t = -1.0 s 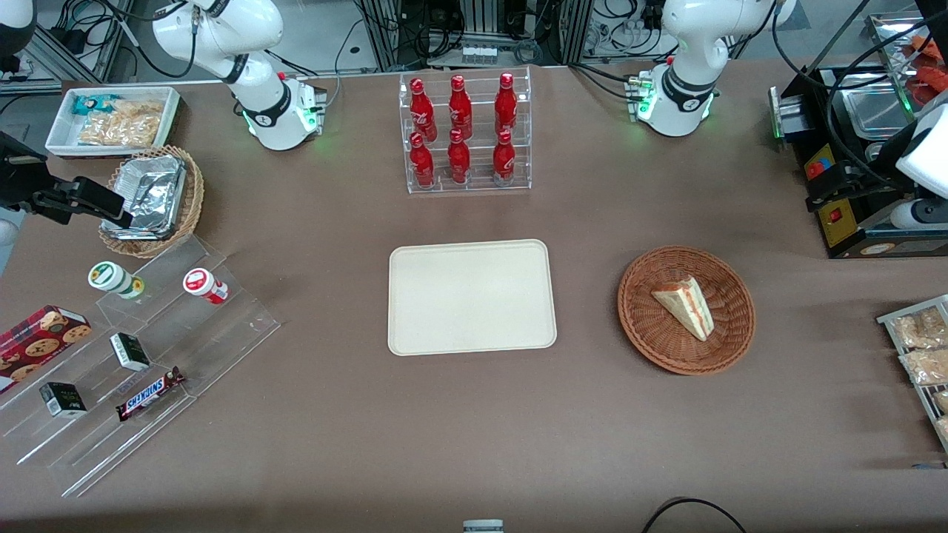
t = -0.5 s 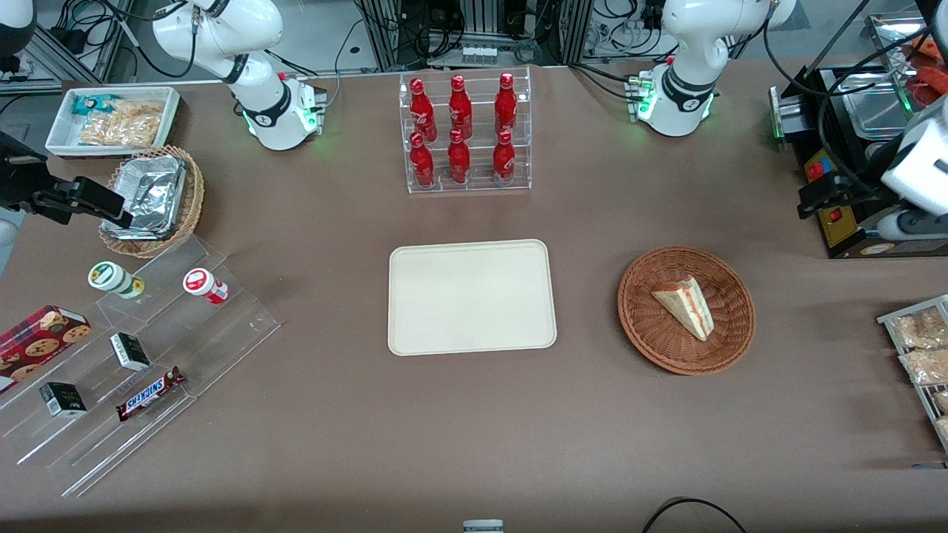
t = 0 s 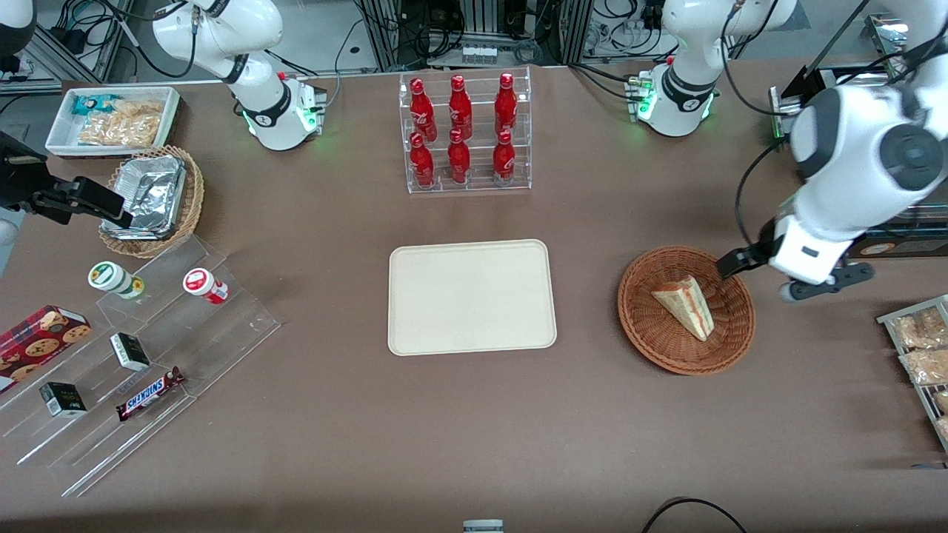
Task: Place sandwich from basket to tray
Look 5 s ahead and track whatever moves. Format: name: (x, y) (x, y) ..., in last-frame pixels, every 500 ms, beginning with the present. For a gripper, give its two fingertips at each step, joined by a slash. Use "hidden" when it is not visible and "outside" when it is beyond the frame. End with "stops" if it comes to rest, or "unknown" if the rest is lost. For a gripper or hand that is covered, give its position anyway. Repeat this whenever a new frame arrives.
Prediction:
wrapped triangular sandwich: (684, 306) (684, 306) (685, 308) (686, 310) (689, 315) (659, 305) (568, 302) (497, 299) (475, 294) stops
gripper: (726, 272)/(772, 259) (691, 285)/(723, 261) (680, 299)/(708, 274) (668, 303)/(691, 283) (683, 300)/(689, 295) (653, 288)/(659, 285) (548, 272)/(554, 270) (483, 278)/(489, 277) (471, 274)/(477, 273) (453, 282)/(487, 277) (537, 279)/(581, 258)

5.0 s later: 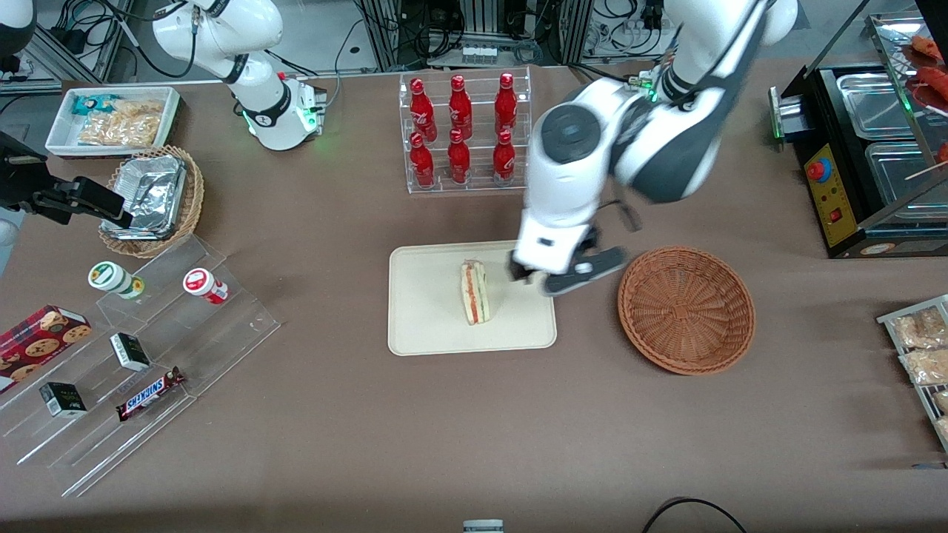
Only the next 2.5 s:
gripper: (526, 280)/(571, 261) (667, 252)/(716, 226) (756, 200)/(817, 186) (791, 173)/(854, 166) (798, 173)/(860, 166) (802, 181)/(865, 176)

